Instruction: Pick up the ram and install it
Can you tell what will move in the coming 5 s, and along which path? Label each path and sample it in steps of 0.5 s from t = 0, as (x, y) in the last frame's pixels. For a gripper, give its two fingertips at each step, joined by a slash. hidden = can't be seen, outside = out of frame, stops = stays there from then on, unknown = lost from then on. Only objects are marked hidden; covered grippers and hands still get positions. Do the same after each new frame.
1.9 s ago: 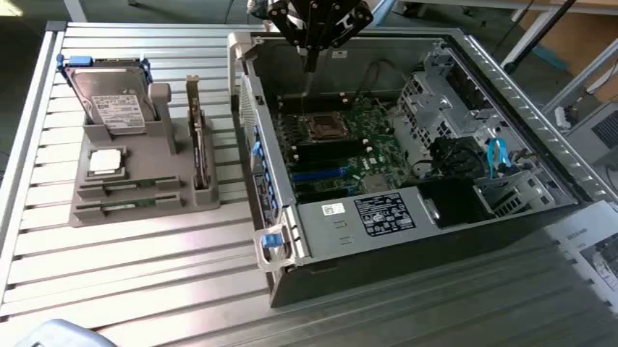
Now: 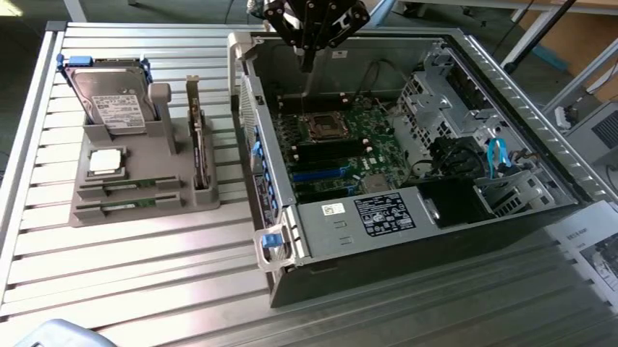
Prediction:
black robot gripper: (304, 71)/(309, 71) (300, 71)/(305, 71) (295, 71)/(300, 71) (291, 72)/(296, 72) (286, 72)/(291, 72) (279, 72)/(283, 72) (270, 73)/(275, 73) (262, 73)/(267, 73) (254, 73)/(259, 73) (245, 74)/(250, 74) (237, 74)/(241, 74)

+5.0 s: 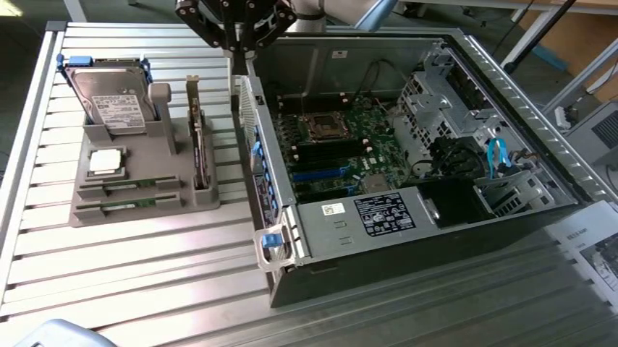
black robot gripper: (237, 74)/(241, 74) (226, 75)/(230, 75) (215, 75)/(219, 75) (204, 76)/(209, 76) (192, 76)/(197, 76) (182, 77)/(187, 77) (172, 78)/(178, 78) (162, 78)/(168, 78) (152, 79)/(157, 79) (143, 80)/(149, 80) (131, 81)/(137, 81)

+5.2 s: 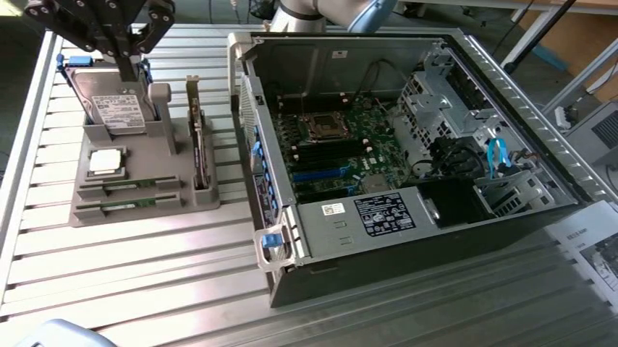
black robot gripper: (127, 81)/(132, 81) (118, 82)/(124, 82) (109, 82)/(115, 82) (100, 83)/(106, 83) (94, 84)/(100, 83) (92, 84)/(98, 83) (92, 84)/(98, 83) (91, 87)/(97, 86) (91, 90)/(97, 89) (91, 93)/(97, 93) (90, 96)/(96, 96)

